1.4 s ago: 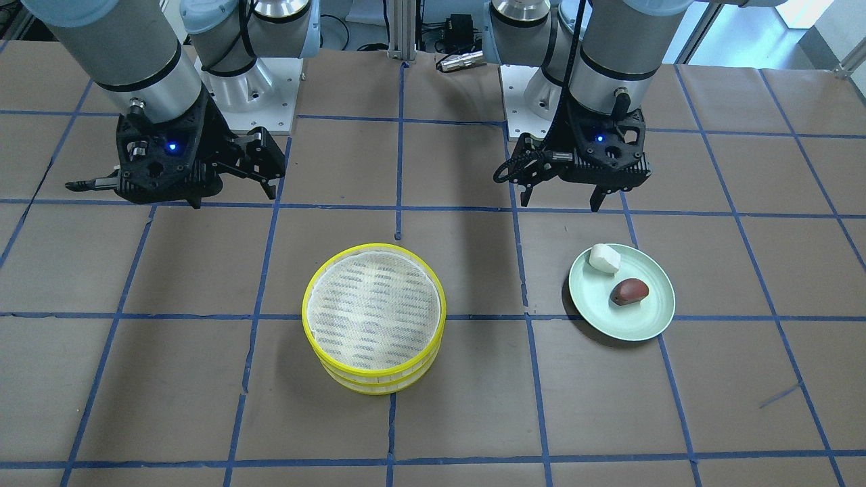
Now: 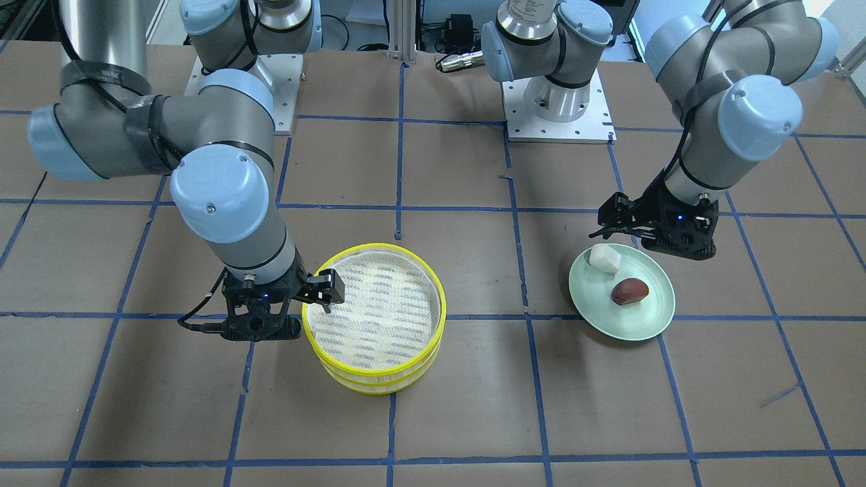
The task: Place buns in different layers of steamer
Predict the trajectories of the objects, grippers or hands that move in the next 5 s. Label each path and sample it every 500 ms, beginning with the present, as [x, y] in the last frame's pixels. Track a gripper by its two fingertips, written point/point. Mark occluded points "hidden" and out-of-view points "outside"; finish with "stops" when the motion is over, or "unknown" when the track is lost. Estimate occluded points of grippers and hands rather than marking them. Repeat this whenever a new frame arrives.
yellow-rimmed steamer layer: [374, 313] [368, 303] [363, 293] [343, 286] [288, 286] [238, 287] [240, 284] [303, 295] [361, 305] [368, 307] [374, 309]
white bun: [605, 258] hidden hidden hidden hidden [459, 285] [388, 334] hidden hidden hidden hidden
robot's left gripper: [658, 246]/[606, 236] [633, 259]/[588, 249] [614, 253]/[576, 244] [609, 258]/[601, 256] [603, 267]/[599, 266] [458, 273]/[454, 273] [410, 300]/[390, 298] [469, 305]/[414, 298] [612, 292]/[559, 277] [649, 290]/[604, 277] [642, 299]/[605, 288]
robot's right gripper: [324, 306]/[266, 308] [329, 308]/[290, 309] [311, 305]/[304, 305] [265, 280]/[260, 280] [173, 287]/[167, 288] [160, 288]/[154, 289] [163, 286]/[157, 286] [192, 282]/[187, 282] [288, 296]/[283, 296] [312, 305]/[307, 305] [313, 302]/[308, 302]

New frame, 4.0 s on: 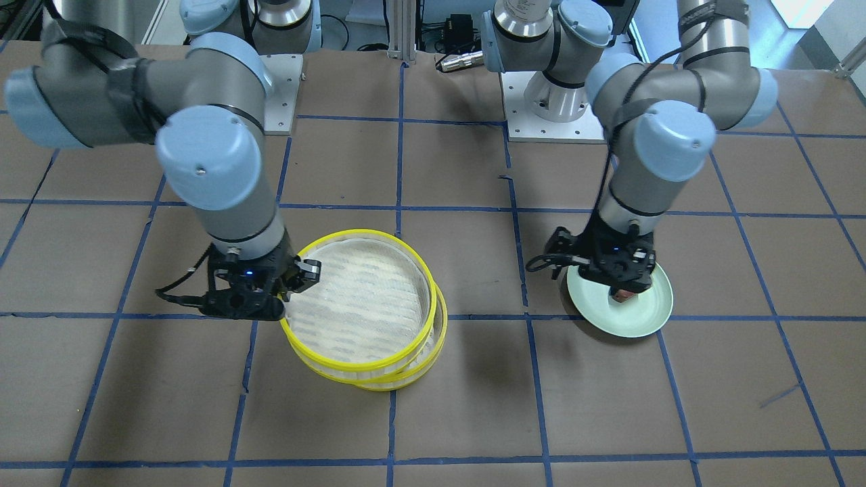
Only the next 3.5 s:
yellow-rimmed steamer layer: [360, 304] [367, 306] [374, 308] stops
brown bun: [626, 288] [627, 290] [628, 292] [614, 287] [560, 265] [505, 248] [447, 280] [389, 312]
robot's left gripper: [600, 293]/[547, 279] [649, 289]/[604, 276] [643, 298]/[605, 287] [640, 301]/[632, 299] [626, 273]/[620, 271] [498, 255]/[491, 254] [390, 290]/[384, 290] [419, 300]/[370, 294]
robot's right gripper: [281, 294]/[276, 294] [312, 305]/[307, 305] [313, 303]/[308, 302] [316, 300]/[301, 299] [297, 271]/[238, 272] [263, 203]/[192, 208] stops

